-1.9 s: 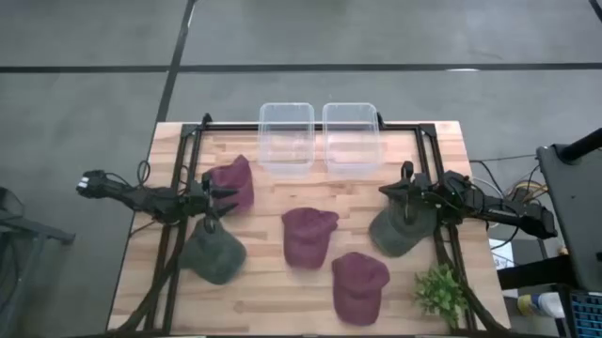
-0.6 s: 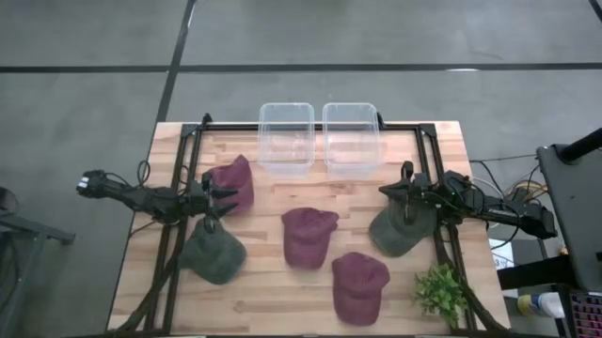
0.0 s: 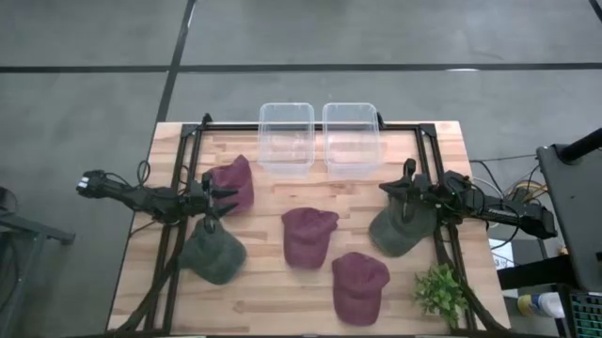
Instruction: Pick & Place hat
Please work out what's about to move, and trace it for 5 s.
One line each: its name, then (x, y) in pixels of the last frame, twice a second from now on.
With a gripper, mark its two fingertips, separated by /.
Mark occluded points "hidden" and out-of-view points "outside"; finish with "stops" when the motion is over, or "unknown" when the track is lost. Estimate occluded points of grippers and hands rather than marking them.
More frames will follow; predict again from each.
robot's right gripper: (378, 186)/(378, 186) (384, 179)/(384, 179) (394, 171)/(394, 171) (398, 187)/(398, 187) (419, 197)/(420, 196) (419, 208)/(427, 201) (411, 202)/(427, 194) (407, 205)/(424, 196) (386, 207)/(402, 201) (383, 219)/(399, 213) (385, 223)/(399, 217)

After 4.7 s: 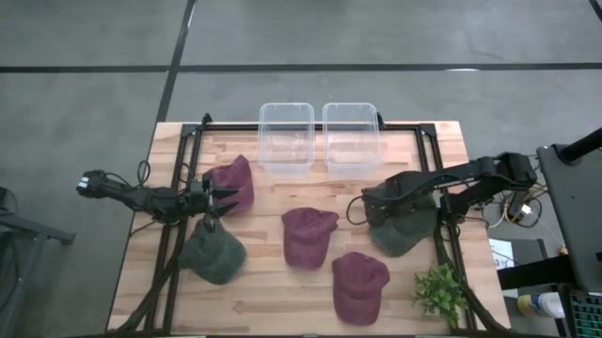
dark green cap: (403, 222) (404, 224) (401, 220) (407, 213) (398, 192) (366, 147) (349, 113) (349, 110) (355, 118) (357, 127) (356, 132)
robot's right gripper: (383, 221)/(400, 214) (385, 222)/(396, 217) (388, 215)/(389, 215) (406, 210)/(406, 210) (400, 195)/(400, 195) (369, 155)/(369, 155) (347, 119)/(347, 119) (345, 114)/(345, 114) (344, 125)/(344, 125) (349, 133)/(349, 133) (348, 145)/(348, 145)

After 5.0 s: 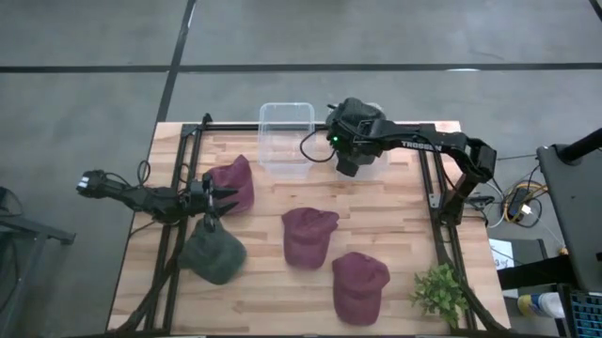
dark green cap: (356, 132) (355, 139) (353, 142) (352, 145) stops
robot's left gripper: (239, 194)/(241, 204) (239, 195)/(240, 204) (239, 195)/(240, 204) (239, 195)/(240, 204) (239, 195)/(241, 204) (239, 195)/(241, 204) (239, 194)/(240, 203) (234, 186)/(233, 195) (236, 185)/(235, 197) (246, 201)/(247, 212) (225, 241)/(231, 248)
robot's right gripper: (348, 145)/(348, 145) (344, 155)/(344, 155) (342, 153)/(344, 147) (345, 140)/(346, 138) (338, 152)/(338, 152) (339, 141)/(339, 141) (356, 126)/(356, 126) (389, 141)/(389, 141) (399, 153)/(399, 153) (398, 159)/(398, 159) (396, 161)/(396, 161)

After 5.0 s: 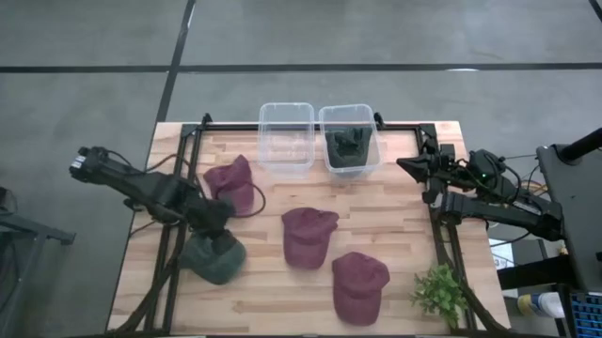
dark green cap: (213, 252) (213, 252) (213, 252) (213, 252) (213, 252) (213, 252) (211, 254) (211, 255) (211, 257) (233, 232) (270, 205)
robot's left gripper: (225, 241)/(231, 248) (222, 245)/(228, 253) (219, 245)/(227, 251) (214, 242)/(222, 249) (211, 239)/(221, 245) (206, 244)/(217, 251) (211, 249)/(221, 255) (216, 256)/(218, 257) (218, 257)/(218, 257) (235, 231)/(235, 231) (272, 207)/(272, 207)
robot's right gripper: (396, 161)/(396, 161) (396, 161)/(396, 161) (395, 161)/(395, 161) (394, 162)/(394, 162) (394, 163)/(394, 163) (394, 163)/(394, 163) (394, 163)/(394, 163) (394, 163)/(394, 162) (394, 163)/(394, 163) (392, 163)/(392, 163) (374, 163)/(374, 163)

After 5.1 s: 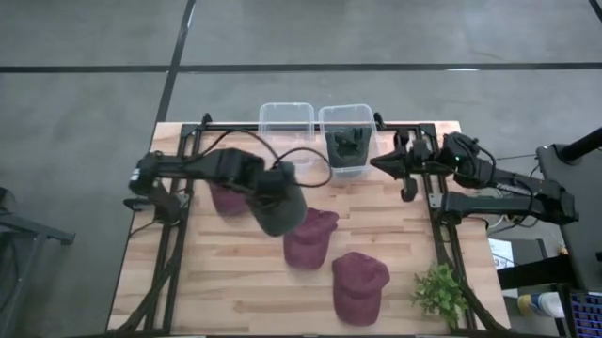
dark green cap: (277, 200) (295, 189) (297, 181) (296, 186) (299, 187) (301, 190) (301, 189) (300, 185) (297, 183) (297, 180) (300, 169)
robot's left gripper: (276, 203)/(276, 203) (293, 188)/(293, 188) (293, 185)/(293, 185) (293, 190)/(293, 190) (296, 192)/(296, 192) (299, 193)/(299, 193) (300, 188)/(300, 188) (302, 185)/(302, 185) (301, 179)/(301, 180) (298, 177)/(300, 180) (292, 163)/(299, 176)
robot's right gripper: (370, 163)/(370, 161) (344, 169)/(343, 159) (322, 179)/(318, 165) (308, 176)/(303, 162) (305, 179)/(299, 166) (306, 183)/(300, 171) (306, 181)/(303, 175) (304, 172)/(304, 172) (305, 170)/(305, 170) (304, 169)/(304, 169) (305, 162)/(305, 162)

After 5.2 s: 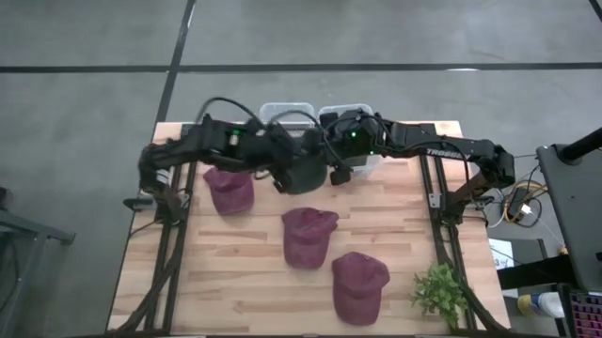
dark green cap: (301, 162) (321, 131) (343, 126) (348, 130) (344, 134) (350, 132) (354, 134) (350, 138) stops
robot's left gripper: (281, 147)/(289, 159) (253, 137)/(264, 148) (235, 159)/(246, 168) (227, 166)/(239, 172) (231, 165)/(242, 171) (231, 165)/(242, 171) (232, 165)/(243, 171) (235, 164)/(246, 171) stops
robot's right gripper: (308, 152)/(308, 152) (333, 114)/(333, 114) (351, 114)/(351, 114) (355, 121)/(355, 121) (359, 128)/(359, 128) (365, 126)/(365, 126) (368, 128)/(368, 127) (362, 138)/(362, 138) (361, 139)/(361, 139) (359, 146)/(359, 146) (359, 145)/(359, 145)

